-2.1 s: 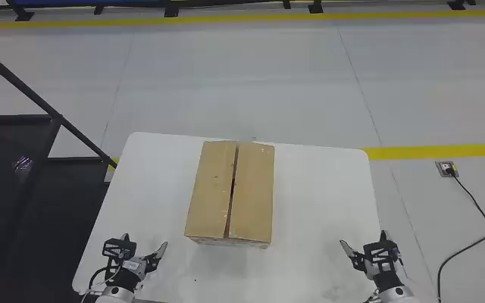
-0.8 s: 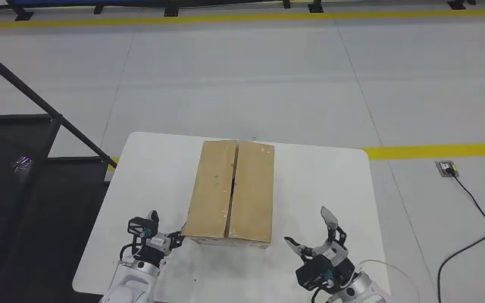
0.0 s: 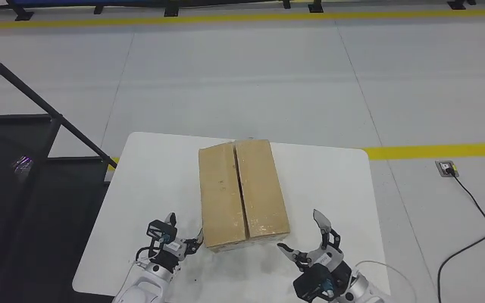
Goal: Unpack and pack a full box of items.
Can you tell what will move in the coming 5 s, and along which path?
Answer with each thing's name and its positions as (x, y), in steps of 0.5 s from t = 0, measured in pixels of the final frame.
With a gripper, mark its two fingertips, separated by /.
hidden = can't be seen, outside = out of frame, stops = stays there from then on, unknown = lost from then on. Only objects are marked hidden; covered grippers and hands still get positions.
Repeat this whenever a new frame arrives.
cardboard box: (242, 195) (248, 194) (253, 193) (254, 193) (254, 193) (256, 191) (260, 187) (264, 186) stops
robot's left gripper: (170, 213)/(210, 230) (191, 212)/(229, 236) (215, 214)/(250, 247) (141, 210)/(184, 224) (128, 212)/(172, 222) (128, 212)/(171, 222) (128, 212)/(171, 222) (128, 212)/(171, 222) (135, 190)/(178, 200) (141, 183)/(182, 193) (171, 168)/(208, 184)
robot's right gripper: (276, 248)/(317, 209) (274, 247)/(314, 207) (275, 245)/(316, 204) (240, 281)/(262, 231) (232, 253)/(246, 215) (249, 248)/(259, 213) (269, 242)/(286, 207) (286, 233)/(311, 200) (270, 237)/(317, 201) (272, 233)/(322, 198) (284, 231)/(337, 198)

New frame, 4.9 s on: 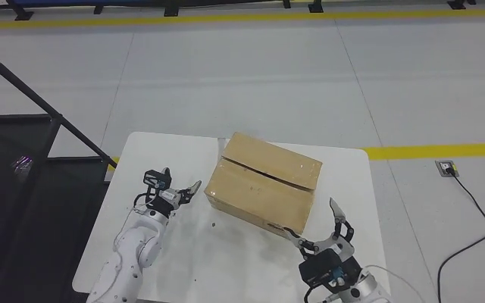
robot's left gripper: (165, 169)/(202, 183) (184, 172)/(219, 191) (188, 185)/(223, 209) (158, 187)/(197, 200) (159, 181)/(198, 192) (186, 162)/(221, 180) (186, 154)/(222, 170) (164, 166)/(203, 176) (159, 179)/(198, 191) (162, 181)/(199, 195) (148, 168)/(186, 177)
robot's right gripper: (282, 231)/(334, 198) (285, 234)/(337, 200) (277, 232)/(325, 193) (273, 225)/(323, 187) (276, 219)/(329, 184) (286, 209)/(340, 180) (293, 212)/(346, 184) (281, 207)/(331, 175) (276, 204)/(324, 172) stops

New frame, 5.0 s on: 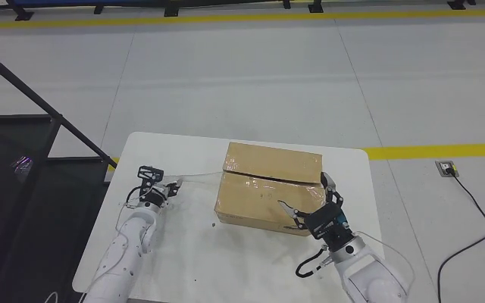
cardboard box: (271, 189) (271, 189) (271, 189) (271, 189) (271, 189) (267, 189) (251, 192) (249, 192) (249, 192) (246, 194) (243, 197)
robot's left gripper: (148, 168)/(186, 177) (153, 176)/(189, 187) (163, 178)/(199, 193) (172, 193)/(207, 221) (142, 186)/(183, 207) (135, 186)/(176, 201) (135, 185)/(177, 200) (134, 185)/(176, 200) (130, 181)/(166, 189) (134, 179)/(170, 188) (137, 178)/(173, 187)
robot's right gripper: (276, 204)/(324, 172) (276, 204)/(324, 172) (284, 200)/(330, 168) (303, 192)/(343, 166) (312, 165)/(334, 162) (304, 170)/(318, 168) (291, 173)/(306, 166) (296, 172)/(310, 162) (302, 192)/(304, 186) (304, 203)/(291, 194) (299, 233)/(285, 216)

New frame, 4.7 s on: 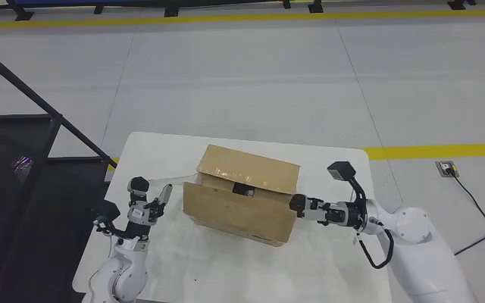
cylindrical metal part: (249, 195) (249, 195) (249, 195) (250, 195) (250, 195) (254, 194) (257, 193) stops
robot's left gripper: (137, 178)/(172, 187) (142, 180)/(177, 194) (162, 199)/(191, 228) (172, 204)/(201, 235) (182, 204)/(210, 236) (191, 205)/(217, 239) (196, 206)/(222, 241) (196, 205)/(222, 240) (196, 206)/(221, 240) (194, 207)/(219, 241) (161, 193)/(193, 218)
robot's right gripper: (305, 216)/(290, 203) (291, 253)/(278, 229) (281, 301)/(272, 259) (315, 231)/(283, 213) (311, 220)/(284, 211) (296, 200)/(283, 209) (293, 175)/(289, 194) (293, 145)/(290, 163) (281, 118)/(292, 137) (278, 115)/(286, 133) (239, 158)/(255, 172)

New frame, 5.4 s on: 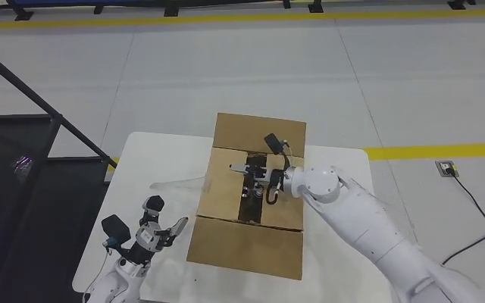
robot's left gripper: (155, 195)/(188, 221) (161, 200)/(194, 228) (173, 191)/(210, 216) (148, 186)/(188, 197) (126, 198)/(165, 200) (123, 197)/(162, 199) (113, 172)/(157, 185) (215, 163)/(251, 189) (233, 167)/(266, 188) (251, 191)/(273, 194) (265, 198)/(285, 197)
robot's right gripper: (230, 165)/(249, 180) (227, 155)/(237, 175) (207, 152)/(216, 169) (198, 162)/(206, 175) (217, 175)/(218, 174) (231, 190)/(229, 180) (250, 195)/(242, 172) (324, 204)/(305, 174) (326, 221)/(311, 190) (334, 208)/(317, 183) (345, 210)/(326, 187)

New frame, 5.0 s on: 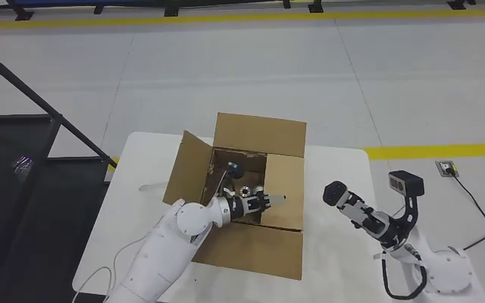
cylindrical metal part: (258, 192) (258, 192) hidden hidden hidden hidden hidden (258, 192) (258, 192) (276, 172) (339, 141)
robot's left gripper: (265, 198)/(285, 197) (276, 190)/(294, 192) (306, 183)/(331, 185) (316, 192)/(346, 192) (320, 176)/(347, 177) (252, 149)/(273, 157) (156, 171)/(157, 171) (151, 182)/(149, 179) stops
robot's right gripper: (345, 210)/(326, 187) (364, 204)/(340, 180) (416, 201)/(381, 180) (437, 205)/(395, 192) (412, 201)/(384, 183) (328, 186)/(335, 163) (241, 203)/(273, 177) (240, 204)/(273, 180) (252, 194)/(264, 186) (262, 177)/(272, 171) (355, 140)/(369, 139)

